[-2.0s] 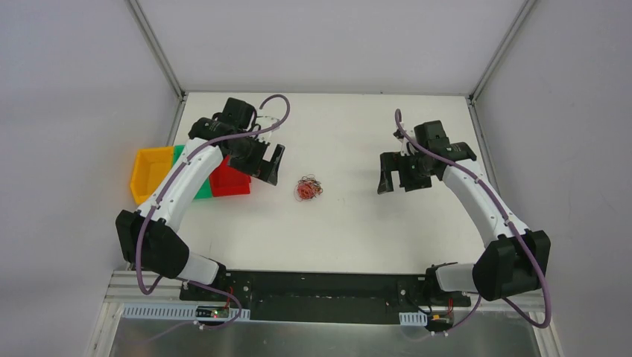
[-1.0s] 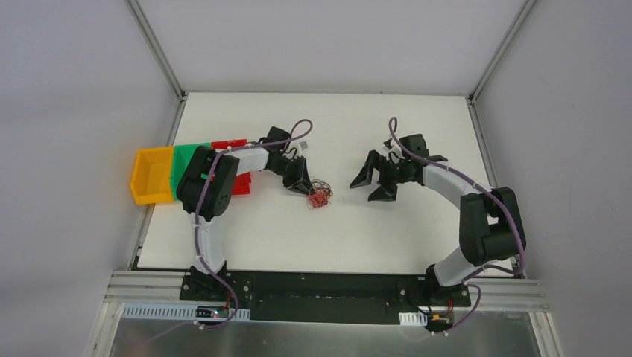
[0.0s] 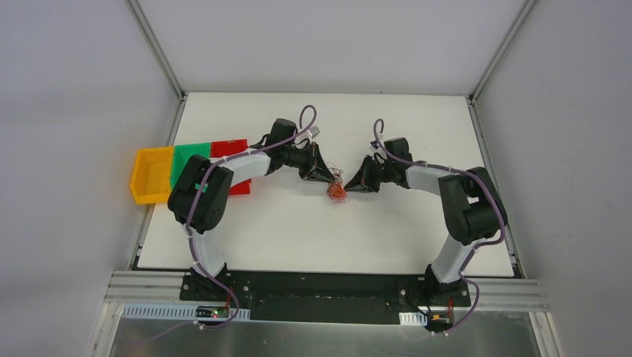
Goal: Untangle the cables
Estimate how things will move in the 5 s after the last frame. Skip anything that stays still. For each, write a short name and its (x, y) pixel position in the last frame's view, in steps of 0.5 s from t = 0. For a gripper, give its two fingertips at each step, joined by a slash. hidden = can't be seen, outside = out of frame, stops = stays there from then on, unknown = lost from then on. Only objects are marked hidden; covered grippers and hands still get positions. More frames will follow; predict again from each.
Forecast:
tangled cable bundle: (337, 190) (337, 182) (339, 171) (345, 165) (354, 170) (368, 182) (366, 197) stops
thin pink cable: (337, 188) (327, 193) (328, 190) (332, 175) (328, 157) (313, 122) (295, 156) (235, 151) (227, 161) (229, 177) hidden
thin orange cable: (336, 192) (336, 184) (338, 173) (345, 168) (351, 171) (360, 184) (359, 200) stops
thin dark brown cable: (337, 182) (338, 173) (340, 163) (348, 158) (364, 165) (391, 177) (388, 186) (383, 182) (381, 181) (374, 181) (374, 183)
robot's left gripper: (335, 179)/(336, 179) (336, 170)/(336, 170) (343, 164)/(344, 164) (347, 155)/(347, 155) (337, 148)/(337, 148) (311, 98)/(311, 98) (294, 134)/(295, 134) (231, 129)/(232, 129) (226, 143)/(228, 143) (233, 149)/(248, 154) (327, 180)/(339, 185)
robot's right gripper: (345, 188)/(345, 188) (361, 179)/(369, 185) (338, 160)/(346, 170) (339, 154)/(339, 154) (375, 166)/(375, 166) (413, 180)/(413, 180) (408, 185)/(408, 185) (404, 180)/(404, 180) (400, 179)/(400, 179) (390, 175)/(390, 175) (384, 175)/(384, 175)

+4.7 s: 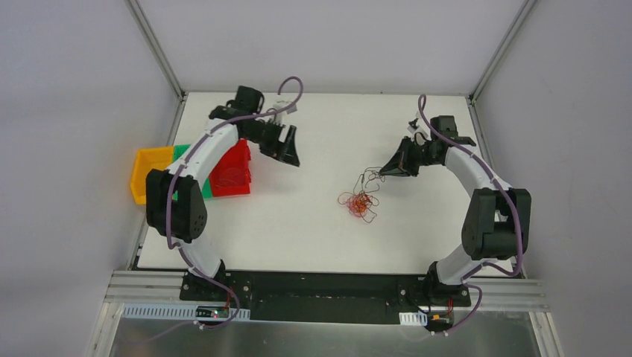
tangled cable bundle: (360, 201) (365, 200) (368, 202) (368, 205) (348, 183) (333, 164) (343, 176) (340, 179) stops
thin orange cable: (358, 204) (361, 203) (363, 205) (361, 204) (334, 170) (304, 129) (304, 128) (305, 158) (312, 181) (320, 187) (322, 187)
thin dark brown cable: (369, 181) (378, 184) (387, 190) (394, 196) (396, 190) (398, 184) (393, 189) (380, 193) stops
robot's left gripper: (287, 157)/(300, 163) (336, 191)/(348, 192) (349, 193)/(358, 192) (353, 193)/(353, 193) (319, 142)/(319, 142) (248, 61)/(248, 61) (250, 42)/(251, 42) (287, 115)/(288, 114) (265, 161)/(276, 158) (306, 173)/(313, 182) (323, 187)/(325, 192)
robot's right gripper: (381, 172)/(381, 172) (392, 176)/(392, 176) (403, 184)/(403, 184) (412, 190)/(412, 190) (421, 193)/(421, 193) (434, 194)/(434, 194) (430, 196)/(433, 196) (386, 165)/(406, 164) (347, 179)/(361, 179) (351, 185)/(361, 186) (360, 189)/(369, 190)

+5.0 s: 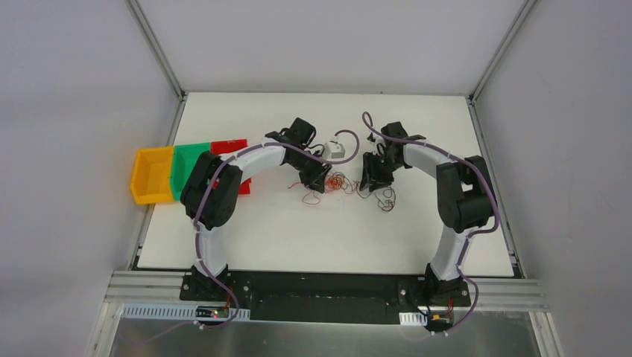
tangled cable bundle: (340, 183) (332, 170) (322, 141) (323, 167) (341, 173) (360, 178) (378, 181) (386, 185) (387, 189) stops
thin orange cable: (322, 187) (321, 151) (312, 121) (319, 147) (327, 148) (338, 117) (295, 70) (267, 75) (234, 106) (188, 126) (178, 137)
thin dark brown cable: (379, 196) (368, 189) (371, 179) (363, 182) (360, 184) (359, 182) (378, 182) (389, 184) stops
robot's left gripper: (323, 188)/(324, 190) (317, 127)/(317, 128) (303, 68)/(304, 69) (331, 101)/(331, 102) (339, 107)/(339, 108) (333, 65)/(333, 66) (290, 14)/(291, 15) outside (209, 57)/(210, 57) (149, 64)/(150, 63) (147, 92)/(148, 91)
robot's right gripper: (361, 189)/(369, 189) (384, 187)/(384, 187) (398, 188)/(403, 187) (362, 139)/(380, 132) (324, 157)/(338, 138) (347, 168)/(350, 164) (368, 178)/(373, 173) (380, 191)/(387, 182) (376, 189)/(392, 173) (374, 185)/(392, 171) (374, 183)/(392, 169)

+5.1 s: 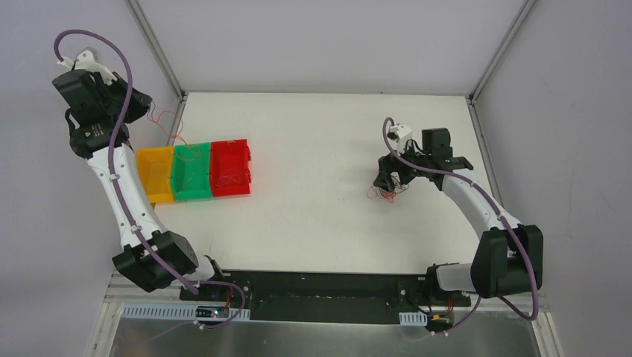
thin orange cable: (178, 138) (158, 108) (168, 114) (166, 107) (161, 83) (176, 120) (163, 98) (163, 109) (165, 122) (175, 129) (188, 161)
robot's left gripper: (148, 97)/(149, 96) (135, 59)/(136, 58) (140, 63)/(141, 63) (144, 62)/(145, 62) (132, 35)/(133, 35) (147, 70)/(148, 70) (131, 48)/(132, 47) (113, 28)/(114, 27) (137, 74)/(138, 74) (151, 92)/(152, 91) (175, 131)/(176, 131)

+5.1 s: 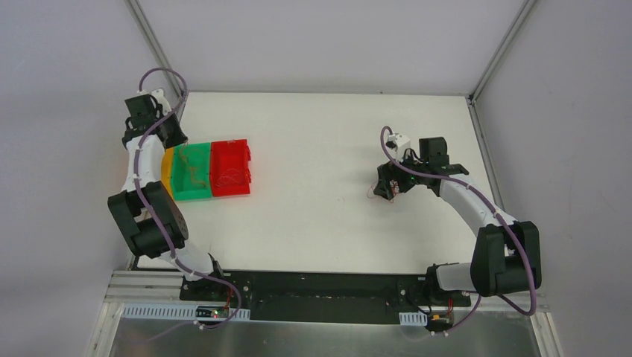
tangled cable bundle: (386, 188) (386, 188) (385, 185) (381, 184) (373, 186) (371, 192) (371, 198) (382, 191) (407, 172) (424, 166) (410, 169)
thin dark brown cable: (389, 184) (389, 184) (385, 179) (379, 178) (370, 182) (367, 192) (367, 203) (362, 201) (340, 190) (292, 164) (224, 143)
robot's left gripper: (183, 139)/(184, 138) (185, 159)/(197, 157) (220, 134)/(243, 137) (285, 155)/(296, 156) (311, 165)/(323, 167) (330, 168)/(341, 166) (354, 191)/(366, 187) (362, 207)/(366, 206) (314, 193)/(315, 193) (288, 154)/(288, 154) (186, 131)/(187, 130)
robot's right gripper: (374, 191)/(392, 178) (375, 192)/(392, 179) (378, 198)/(396, 188) (387, 188)/(388, 188) (366, 196)/(366, 196) (373, 199)/(373, 199) (374, 202)/(374, 202) (376, 202)/(376, 202) (424, 172)/(424, 172) (426, 171)/(427, 171) (405, 177)/(406, 177)

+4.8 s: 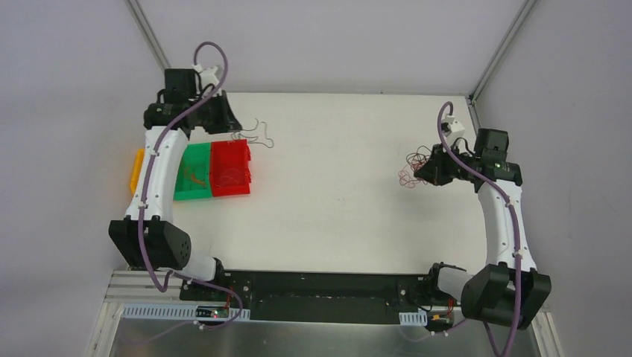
tangled cable bundle: (416, 168) (403, 170) (391, 174) (368, 165) (347, 168) (343, 178) (342, 182) (345, 185) (361, 196) (366, 200) (362, 197)
thin dark brown cable: (253, 136) (191, 152) (148, 169) hidden (155, 181) stops
robot's left gripper: (239, 127)/(240, 127) (145, 146)/(147, 146) (128, 156)/(131, 156) (172, 130)/(201, 132) (302, 143)/(312, 152) (334, 155)/(339, 162) (344, 163)/(345, 164) (320, 145)/(321, 146) (233, 88)/(234, 88) (282, 125)/(290, 126) (344, 187)/(349, 194)
robot's right gripper: (415, 173)/(415, 173) (399, 177)/(399, 177) (393, 180)/(393, 180) (367, 178)/(367, 178) (342, 170)/(342, 170) (342, 189)/(342, 189) (341, 190)/(341, 190) (344, 191)/(344, 191) (367, 202)/(367, 202) (374, 202)/(374, 202) (365, 198)/(365, 198)

